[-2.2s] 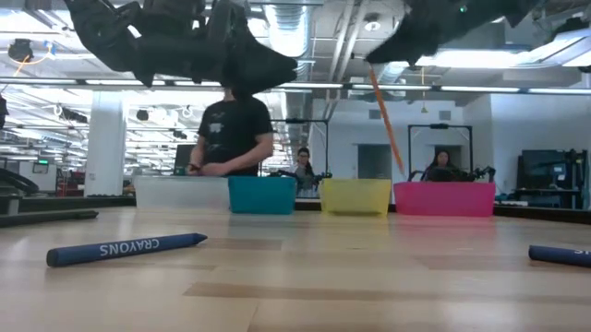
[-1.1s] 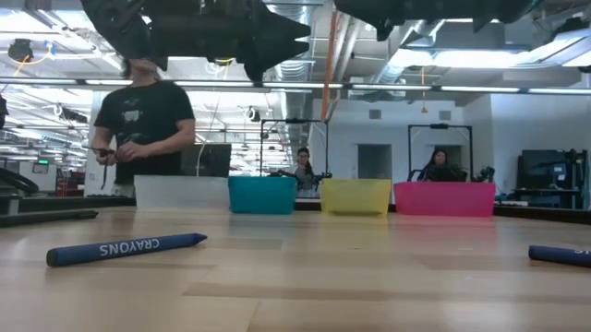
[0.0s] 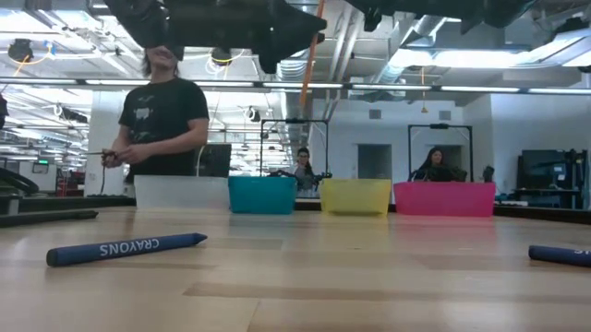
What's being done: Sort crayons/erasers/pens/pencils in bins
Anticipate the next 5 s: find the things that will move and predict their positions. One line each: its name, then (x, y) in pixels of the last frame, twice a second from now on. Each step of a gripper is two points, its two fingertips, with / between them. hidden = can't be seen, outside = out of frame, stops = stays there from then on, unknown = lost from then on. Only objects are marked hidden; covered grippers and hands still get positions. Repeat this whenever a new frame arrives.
orange pencil: (312, 52) (313, 53) (313, 56) (306, 75) (293, 102) (281, 114) (272, 127) (277, 143) (280, 165) hidden hidden
robot's left gripper: (325, 37)/(326, 26) (329, 37)/(329, 36) (326, 50)/(327, 49) (321, 71)/(322, 70) (307, 97)/(307, 97) (287, 113)/(288, 113) (287, 126)/(287, 126) (290, 150)/(291, 150) (286, 166)/(287, 166) (282, 179)/(283, 178) (276, 188)/(278, 187)
robot's right gripper: outside outside outside outside/(355, 0) (377, 65)/(377, 66) (394, 77)/(393, 77) (392, 69)/(392, 69) (382, 80)/(382, 80) (374, 92)/(374, 92) stops

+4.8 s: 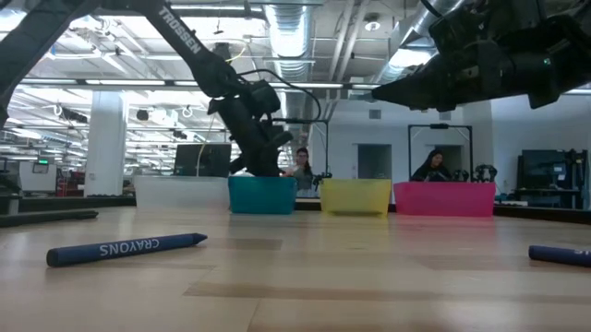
robot's left gripper: (277, 187)/(278, 187) (273, 189)/(278, 187) (272, 172)/(272, 172) (304, 118)/(304, 118) (306, 107)/(306, 107) (307, 100)/(307, 100) (301, 103)/(301, 103) stops
robot's right gripper: (375, 92)/(375, 92) (376, 98)/(376, 98) (377, 102)/(377, 102) (393, 122)/(393, 122) (404, 137)/(404, 137) (413, 143)/(413, 143) (411, 133)/(410, 133) (419, 146)/(419, 146) (464, 134)/(464, 135) (571, 177)/(565, 181) outside

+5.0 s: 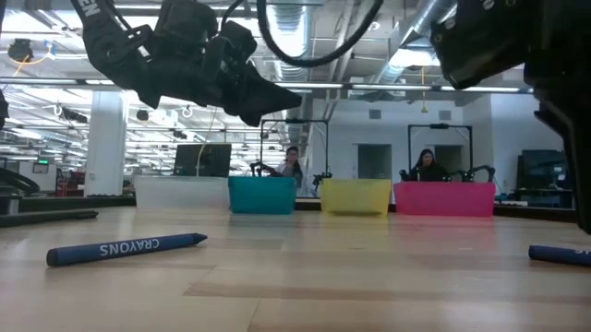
blue crayon: (571, 256) (571, 256) (571, 257) (571, 257) (553, 226) (507, 150) (421, 109) (370, 120) (348, 151) hidden hidden
yellow plastic bin: (356, 197) (356, 197) (356, 197) (356, 197) (356, 197) (356, 197) (356, 197) (356, 197) (358, 197) (368, 197) (366, 197)
robot's left gripper: (301, 103)/(301, 103) (301, 105)/(301, 105) (300, 105)/(300, 105) (276, 77)/(276, 77) (259, 50)/(259, 50) (260, 56)/(260, 56) (258, 70)/(258, 70) (257, 73)/(257, 73) (255, 80)/(255, 80) (253, 83)/(253, 83) (253, 85)/(253, 85)
robot's right gripper: outside outside/(587, 248) (588, 273)/(586, 264) (587, 284)/(584, 278) (558, 252)/(557, 249) (502, 166)/(501, 166) (389, 105)/(389, 105) (365, 119)/(364, 119) (347, 163)/(347, 163) (348, 187)/(347, 186) (347, 187)/(347, 187)

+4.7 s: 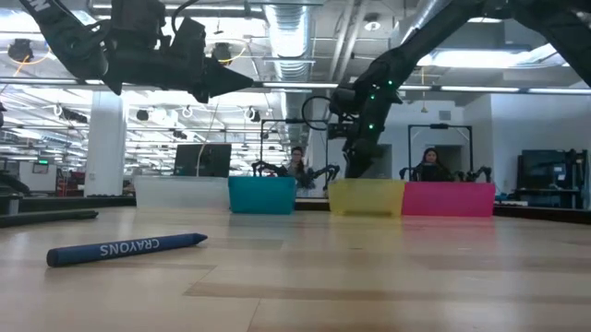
robot's left gripper: (253, 84)/(253, 84) (253, 86)/(253, 86) (253, 88)/(253, 88) (252, 90)/(252, 90) (252, 93)/(252, 93) (248, 113)/(248, 113) (244, 123)/(244, 123) (155, 134)/(155, 133) (86, 165)/(96, 164) (67, 209)/(83, 208) (57, 220)/(65, 220)
robot's right gripper: (347, 185)/(347, 185) (348, 188)/(348, 187) (352, 202)/(351, 201) (350, 203)/(348, 198) (353, 163)/(353, 163) (356, 128)/(356, 128) (378, 124)/(378, 124) (386, 124)/(386, 124) (387, 128)/(387, 128) stops

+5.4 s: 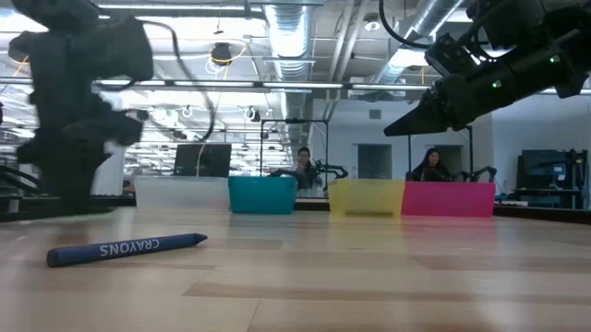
black pen: (53, 213) (157, 163) (261, 113) (304, 92) (305, 91) (307, 89) (318, 96) (409, 136) (432, 177) hidden hidden
robot's left gripper: (75, 215)/(77, 215) (231, 134)/(233, 132) (298, 83)/(298, 80) (313, 69)/(314, 67) (314, 70)/(314, 67) (313, 71)/(313, 65) (304, 66)/(303, 56) (283, 81)/(283, 74) (282, 85)/(282, 80) (282, 86)/(282, 81) (277, 93)/(277, 90)
robot's right gripper: (387, 130)/(387, 130) (382, 129)/(382, 130) (326, 102)/(328, 110) (300, 78)/(305, 97) (300, 80)/(301, 83) (300, 82)/(301, 84) (310, 92)/(311, 94) (405, 139)/(405, 139) (439, 182)/(439, 181) (452, 196)/(450, 194) (444, 188)/(442, 185)

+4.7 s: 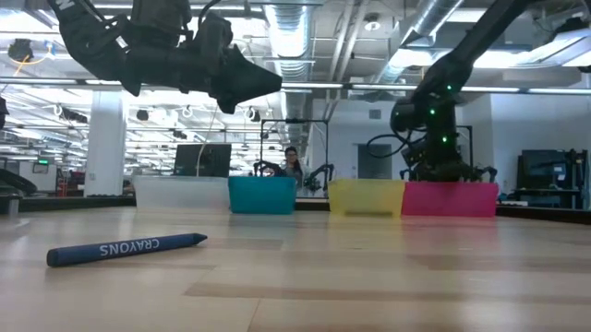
yellow eraser: hidden hidden hidden hidden hidden hidden hidden (543, 231) (432, 185) (340, 144) (326, 129)
robot's left gripper: (282, 87)/(282, 83) (272, 92)/(272, 92) (268, 98)/(268, 98) (268, 99)/(268, 99) (269, 103)/(269, 103) (269, 103)/(269, 103) (268, 108)/(268, 108) (266, 116)/(266, 116) (264, 124)/(265, 114) (283, 133)/(287, 115) (307, 116)/(310, 97)
robot's right gripper: (450, 196)/(447, 193) (430, 161)/(430, 161) (403, 121)/(403, 121) (449, 138)/(448, 138) (571, 184)/(537, 191) outside outside outside (438, 192)/(433, 188) (341, 138)/(339, 135) (328, 123)/(327, 120)

